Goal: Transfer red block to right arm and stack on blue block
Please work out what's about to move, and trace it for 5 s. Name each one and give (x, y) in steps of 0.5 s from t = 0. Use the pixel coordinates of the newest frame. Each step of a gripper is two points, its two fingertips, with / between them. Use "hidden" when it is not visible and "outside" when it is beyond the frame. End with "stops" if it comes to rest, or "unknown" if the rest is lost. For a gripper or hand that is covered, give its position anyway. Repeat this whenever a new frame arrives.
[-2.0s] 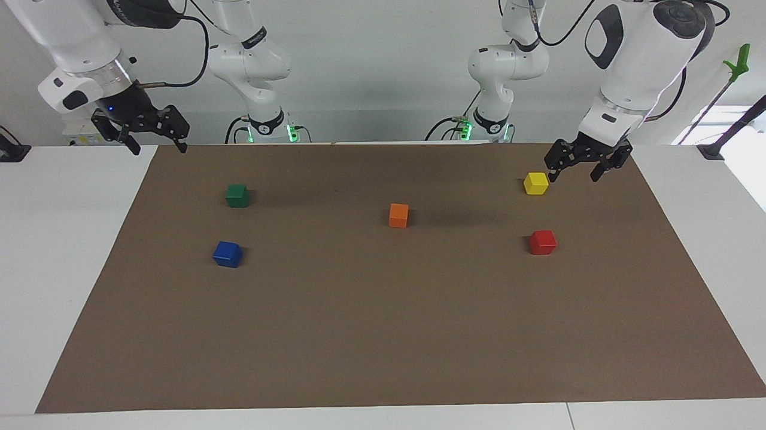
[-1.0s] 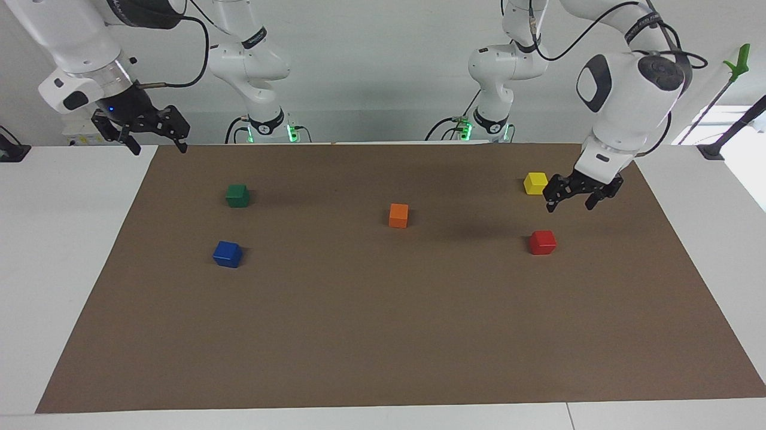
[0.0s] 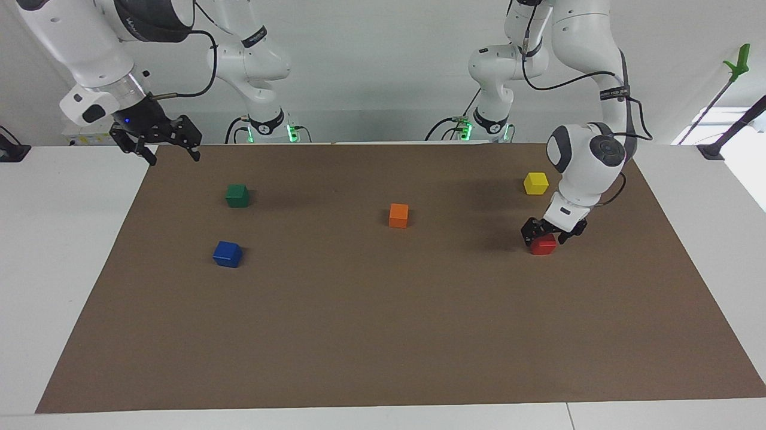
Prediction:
red block: (542, 242) (541, 244) (530, 209) (436, 129) (403, 112) (393, 118) (380, 127) stops
robot's left gripper: (529, 243)/(560, 241) (530, 245)/(548, 242) (519, 210)/(536, 206) (429, 132)/(442, 125) (385, 118)/(392, 109) (389, 131)/(389, 119) (378, 137)/(376, 123) stops
robot's right gripper: (157, 162)/(197, 158) (194, 175)/(224, 164) (219, 164)/(234, 143) (256, 153)/(255, 123) (292, 136)/(276, 105) (329, 136)/(308, 107) (363, 143)/(337, 117) (376, 151)/(350, 127) (389, 143)/(363, 119) (391, 134)/(375, 120) (392, 134)/(377, 120)

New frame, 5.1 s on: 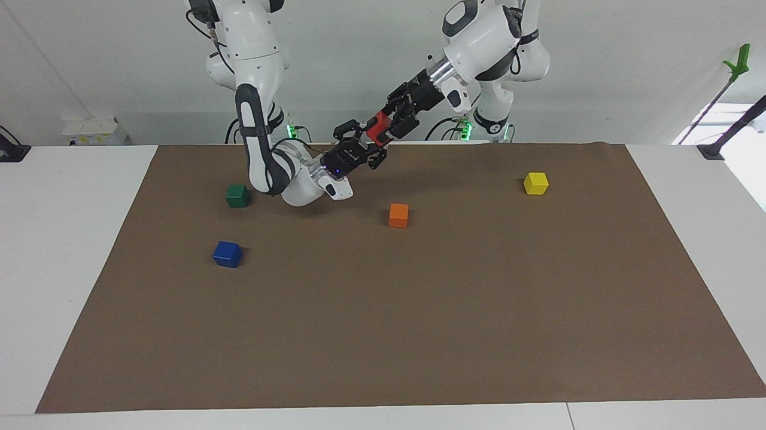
red block: (378, 128) (382, 132) (385, 138) (377, 125) (364, 119) (346, 130) (312, 148) (234, 187) (215, 221) (216, 239) (221, 246)
robot's left gripper: (378, 139)/(376, 120) (405, 151)/(403, 130) (449, 160)/(460, 142) (508, 176)/(533, 164) (529, 186)/(563, 178) (523, 184)/(558, 176) (527, 185)/(561, 177) (536, 188)/(572, 183) (536, 184)/(574, 180) (536, 172)/(574, 169) (535, 175)/(573, 172)
robot's right gripper: (393, 134)/(378, 119) (394, 136)/(379, 122) (400, 147)/(389, 130) (390, 133)/(386, 112) (371, 127)/(376, 107) (333, 147)/(347, 133) (266, 174)/(287, 169) (224, 196)/(245, 195) (207, 224)/(228, 225) (209, 244)/(229, 245) (214, 249)/(234, 250)

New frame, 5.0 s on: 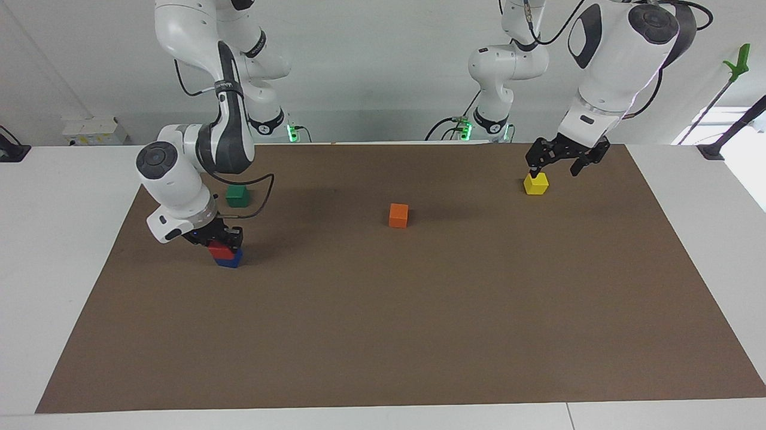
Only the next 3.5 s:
robot's right gripper: (214, 249)/(234, 251) (217, 251)/(236, 253) (209, 249)/(241, 252) (202, 250)/(237, 252) (178, 227)/(219, 226) (160, 169)/(204, 166) (138, 148)/(185, 144) (139, 147)/(186, 143)

